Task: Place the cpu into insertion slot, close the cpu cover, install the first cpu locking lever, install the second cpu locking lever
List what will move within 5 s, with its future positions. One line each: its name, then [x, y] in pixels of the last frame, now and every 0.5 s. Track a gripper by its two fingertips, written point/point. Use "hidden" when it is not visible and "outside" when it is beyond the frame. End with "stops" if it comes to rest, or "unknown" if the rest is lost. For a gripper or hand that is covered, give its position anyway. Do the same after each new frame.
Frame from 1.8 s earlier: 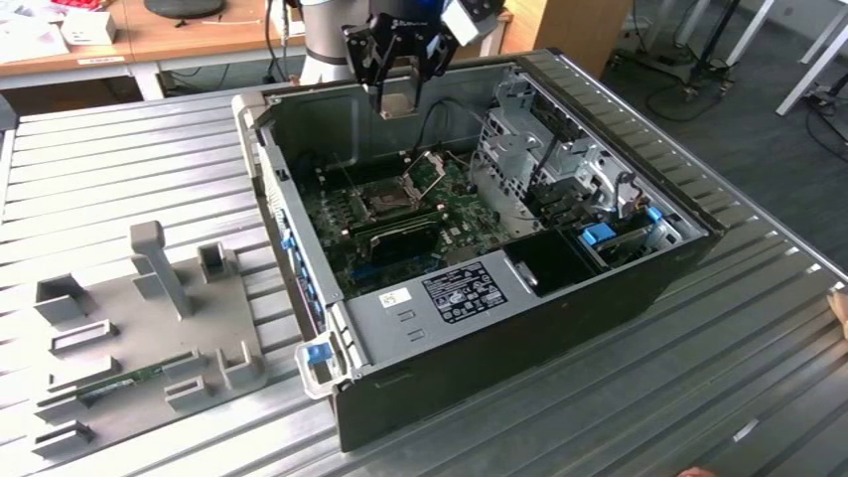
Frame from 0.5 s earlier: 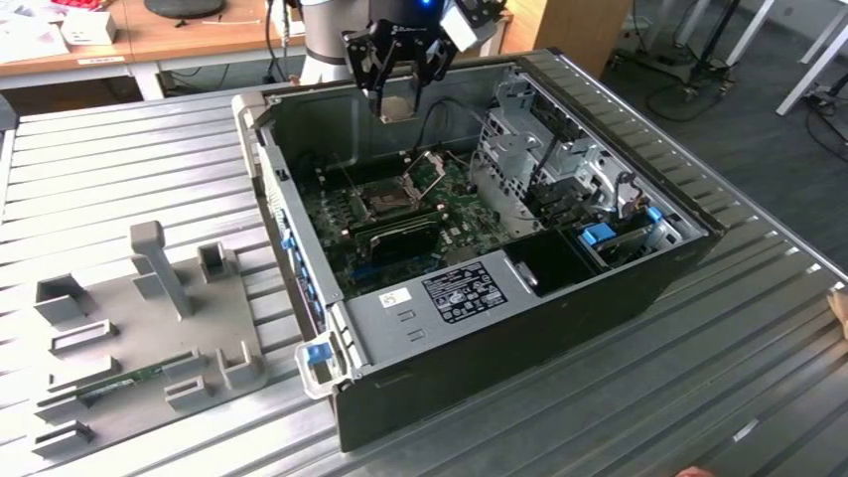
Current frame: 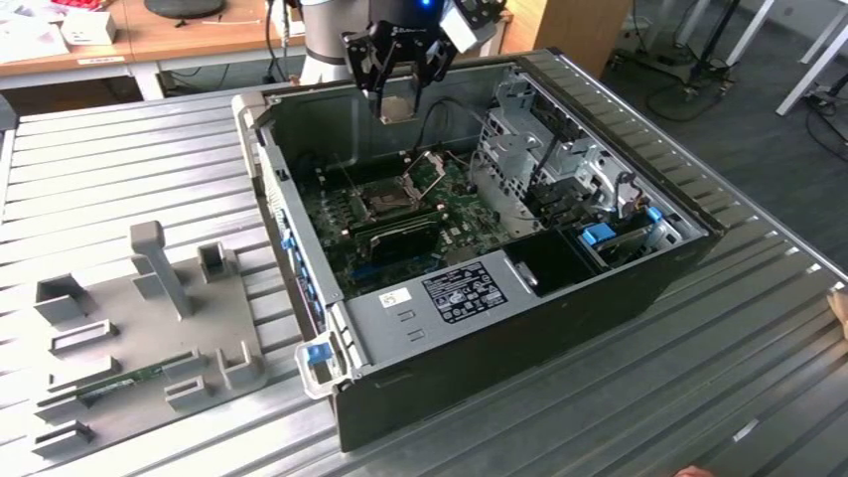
silver cpu chip: [396, 110] [395, 115] [395, 119] [395, 123] [395, 124] [395, 125] [395, 127] [395, 127] [394, 129] [394, 133] [394, 137]
gripper: [410, 108]/[378, 114] [409, 113]/[378, 118] [409, 118]/[378, 124] [409, 121]/[378, 127] [409, 121]/[378, 127] [409, 123]/[378, 129] [409, 124]/[378, 130] [409, 125]/[378, 130] [408, 126]/[378, 132] [407, 130]/[377, 136] [407, 135]/[377, 141]

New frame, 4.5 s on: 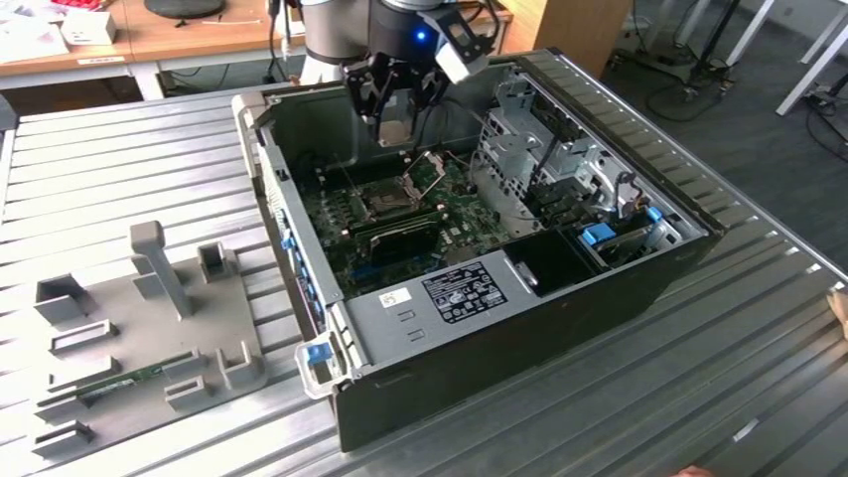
silver cpu chip: [394, 133] [394, 137] [393, 141] [393, 142] [393, 143] [393, 145] [392, 146] stops
gripper: [407, 130]/[377, 136] [407, 135]/[377, 141] [407, 139]/[377, 144] [407, 139]/[377, 145] [406, 141]/[377, 147] [406, 142]/[377, 148] stops

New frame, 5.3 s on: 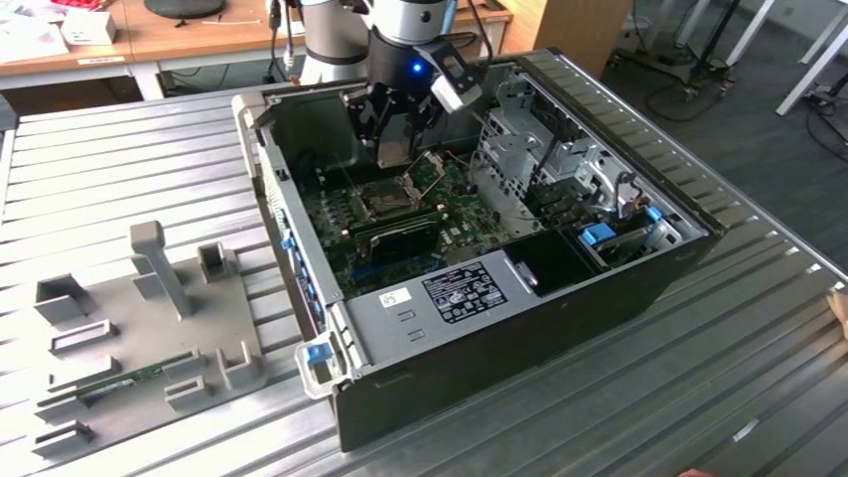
silver cpu chip: [392, 154] [392, 157] [392, 161] [391, 166] [391, 168] stops
gripper: [406, 150]/[377, 156] [406, 152]/[378, 159] [406, 156]/[377, 163] [405, 161]/[377, 168] [405, 166]/[377, 173] [404, 169]/[377, 176] stops

